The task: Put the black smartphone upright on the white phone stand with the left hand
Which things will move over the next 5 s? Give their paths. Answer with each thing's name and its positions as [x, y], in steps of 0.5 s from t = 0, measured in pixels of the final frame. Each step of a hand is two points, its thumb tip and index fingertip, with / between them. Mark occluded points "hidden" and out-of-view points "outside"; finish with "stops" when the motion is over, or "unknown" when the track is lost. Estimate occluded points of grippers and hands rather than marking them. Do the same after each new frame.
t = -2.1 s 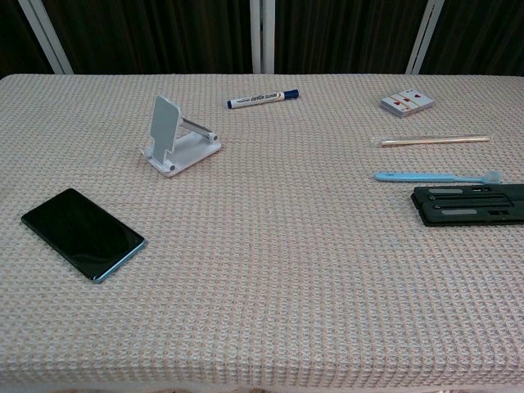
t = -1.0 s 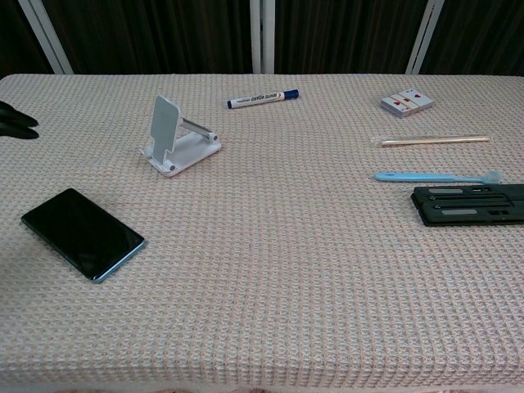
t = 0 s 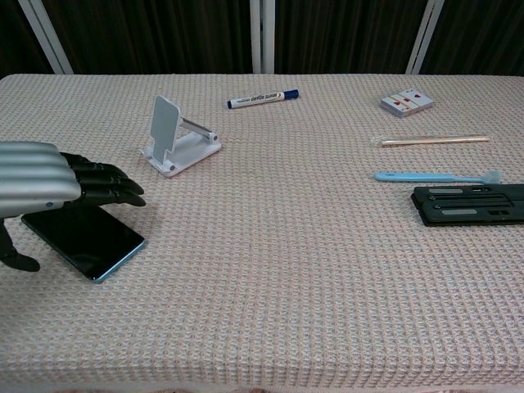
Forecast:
black smartphone: [84, 233] [84, 233] [84, 233] [83, 234] [82, 234] [80, 231] [80, 227] [82, 211] [56, 159] [43, 115] [52, 88]
left robot hand: [38, 267]/[145, 204] [52, 262]/[153, 205] [55, 259]/[149, 207] [57, 259]/[137, 215] [59, 258]/[123, 224] [57, 255]/[120, 218] [58, 253]/[118, 210] [64, 242]/[115, 192] [49, 187]/[81, 142] [49, 137]/[58, 98] [68, 106]/[54, 69]

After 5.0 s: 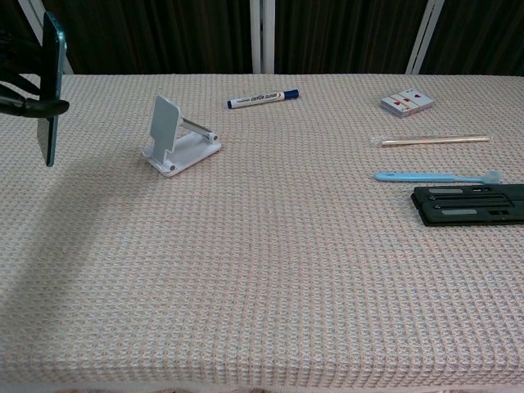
black smartphone: [52, 88] [93, 85] [119, 84] [135, 82] [150, 86] [161, 91] [158, 90] [158, 94] [159, 96] [160, 97] [161, 102]
left robot hand: [68, 106]/[54, 69] [111, 97]/[92, 66] [138, 93]/[115, 66] [156, 91]/[131, 65] [171, 94]/[146, 69] [181, 100]/[157, 75] [178, 98]/[155, 75] [179, 102]/[155, 79] [179, 105]/[156, 82] [178, 106]/[156, 84] [179, 111]/[158, 89]

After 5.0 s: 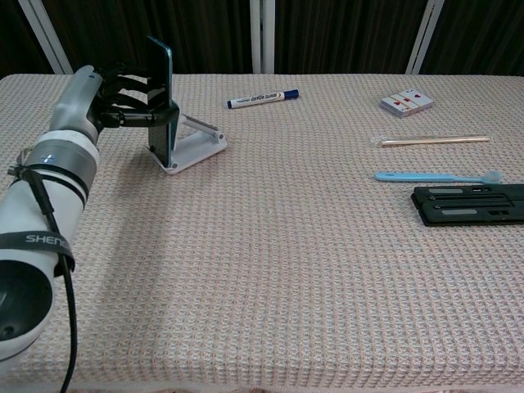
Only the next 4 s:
black smartphone: [161, 102] [167, 104] [170, 101] [172, 98] [175, 101] stops
left robot hand: [178, 111]/[157, 89] [185, 112]/[163, 91] [188, 108]/[167, 89] [190, 106]/[169, 85] [193, 112]/[174, 87] [194, 114]/[172, 76] [188, 107]/[172, 66] [191, 107]/[168, 54] [174, 107]/[140, 40]

